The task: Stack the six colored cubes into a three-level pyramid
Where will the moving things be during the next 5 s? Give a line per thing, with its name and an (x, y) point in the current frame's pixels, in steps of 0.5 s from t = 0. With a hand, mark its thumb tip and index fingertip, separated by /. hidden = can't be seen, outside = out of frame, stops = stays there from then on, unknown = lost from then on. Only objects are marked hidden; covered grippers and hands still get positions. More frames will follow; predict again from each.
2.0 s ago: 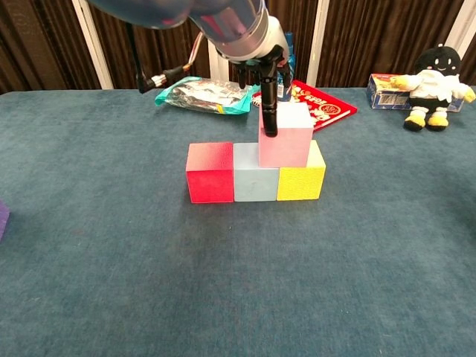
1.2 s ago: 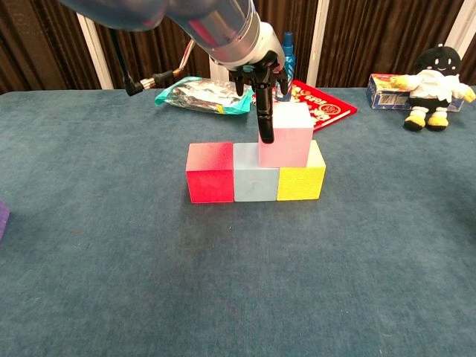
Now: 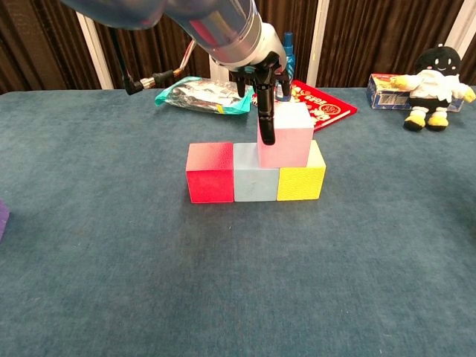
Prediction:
purple cube: (0, 221) (0, 221) (0, 221) (0, 221) (0, 221) (0, 221) (0, 221) (0, 217) (12, 182) (80, 116) (174, 104)
left robot hand: (269, 142)/(286, 94) (269, 132)/(285, 83) (205, 101)/(233, 42) (70, 85)/(113, 5) outside outside outside outside outside (51, 122)/(91, 60) (152, 106)/(189, 52)

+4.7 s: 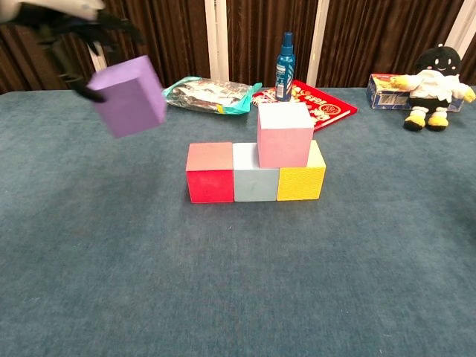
purple cube: (128, 96) (205, 109) (228, 121) (232, 129) (233, 132) (237, 134) stops
left robot hand: (102, 100)/(141, 41) (185, 111)/(221, 60) (212, 122)/(247, 74) (217, 129)/(250, 82) (219, 132)/(251, 86) (222, 135)/(256, 88) (224, 136)/(258, 90) (224, 137)/(258, 91) (225, 138)/(259, 91) (223, 141)/(258, 93) (216, 141)/(252, 91)

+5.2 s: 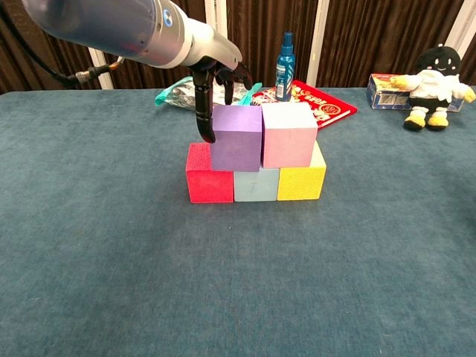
left robot hand: (212, 141)/(248, 89) (210, 138)/(246, 84) (228, 141)/(264, 84) (248, 144)/(283, 86) (252, 145)/(286, 88) (255, 143)/(287, 88) (256, 142)/(287, 87) (257, 141)/(287, 86) (257, 142)/(287, 87) (253, 144)/(283, 89) (253, 134)/(283, 75)

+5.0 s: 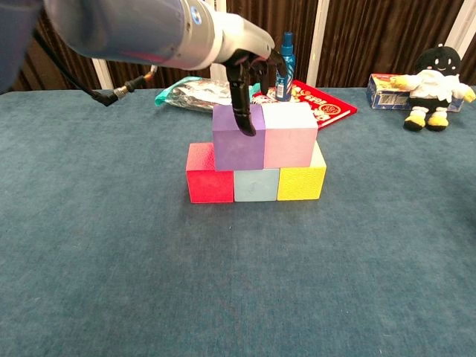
green cube: hidden hidden hidden hidden hidden hidden hidden hidden hidden (461, 51) (366, 36)
left robot hand: (253, 134)/(283, 75) (196, 97)/(234, 22) outside outside outside outside outside outside outside outside outside

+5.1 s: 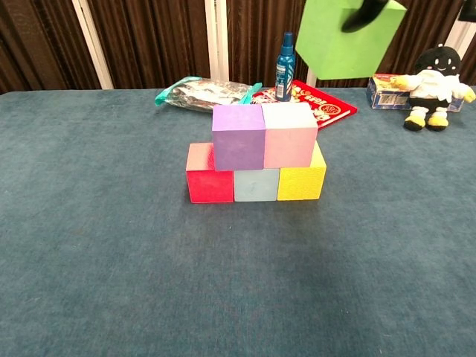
green cube: (347, 33) (302, 56) (295, 61) (285, 73) (278, 77) (279, 84) (282, 81) (284, 77) (280, 83) (275, 86) (271, 88)
right robot hand: (347, 28)/(327, 0) (288, 50)/(274, 0) (281, 55)/(267, 2) (271, 68)/(258, 9) (265, 73)/(248, 14) (266, 82)/(250, 23) (268, 79)/(252, 19) (269, 77)/(251, 15) (265, 82)/(249, 22) (260, 85)/(244, 26) (256, 88)/(239, 28)

